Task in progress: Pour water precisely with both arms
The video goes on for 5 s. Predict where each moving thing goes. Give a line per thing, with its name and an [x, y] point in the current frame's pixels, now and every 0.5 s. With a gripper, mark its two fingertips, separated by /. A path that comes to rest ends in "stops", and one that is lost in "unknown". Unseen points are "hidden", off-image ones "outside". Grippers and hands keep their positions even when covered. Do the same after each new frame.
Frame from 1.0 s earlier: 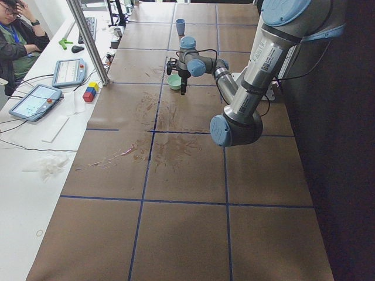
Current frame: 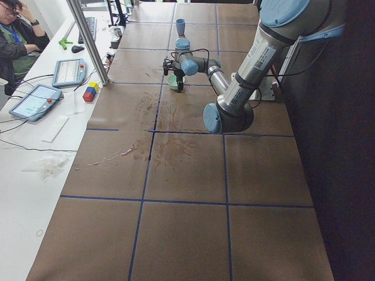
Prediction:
robot's left gripper: [179, 92]/[178, 82] [177, 90]/[174, 80] [178, 91]/[175, 83] [177, 88]/[177, 87] [176, 87]/[176, 86] [173, 87]/[173, 87] [164, 102]/[164, 102] [163, 134]/[164, 134] [170, 158]/[170, 157] [171, 165]/[171, 164] [171, 167]/[172, 163]

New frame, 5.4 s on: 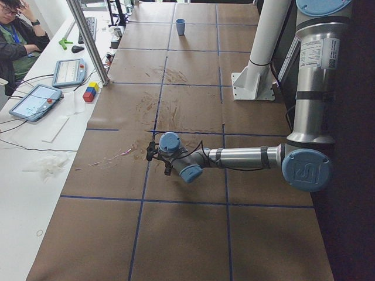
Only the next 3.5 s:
robot's left gripper: [169, 170]/[172, 158] [161, 177]/[166, 161] [153, 188]/[161, 170] [164, 197]/[169, 177] [171, 201]/[176, 180] [174, 202]/[178, 181] [175, 202]/[179, 181] [179, 205]/[183, 184]
robot's right gripper: outside outside outside outside outside outside outside [195, 1]/outside

